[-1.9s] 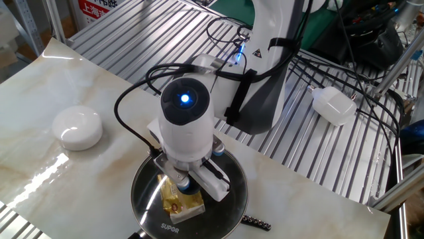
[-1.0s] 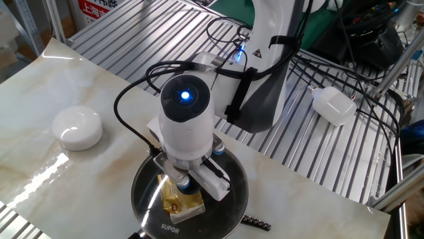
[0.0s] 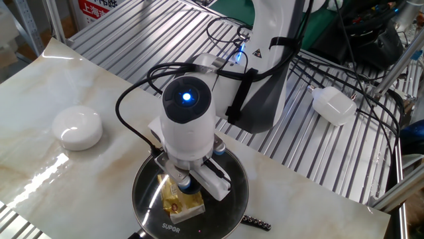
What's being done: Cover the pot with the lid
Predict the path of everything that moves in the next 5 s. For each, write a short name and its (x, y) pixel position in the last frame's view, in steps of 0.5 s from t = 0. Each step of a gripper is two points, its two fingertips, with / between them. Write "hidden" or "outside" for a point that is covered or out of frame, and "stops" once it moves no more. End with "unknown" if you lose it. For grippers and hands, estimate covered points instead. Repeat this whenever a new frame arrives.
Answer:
gripper: (188, 174)/(196, 182) (188, 174)/(196, 182) (188, 174)/(196, 182) (188, 174)/(196, 182) (188, 174)/(196, 182) (188, 174)/(196, 182) (188, 174)/(196, 182) (188, 174)/(196, 182) (188, 174)/(196, 182) (180, 165)/(204, 189) (180, 157)/(205, 181)

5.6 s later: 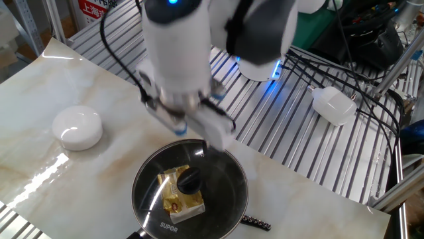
gripper: (178, 130)/(205, 152) (174, 116)/(202, 137) (178, 109)/(205, 131) (177, 105)/(205, 124) (177, 105)/(205, 124) (177, 105)/(205, 124) (187, 109)/(187, 109) (179, 105)/(179, 105) stops

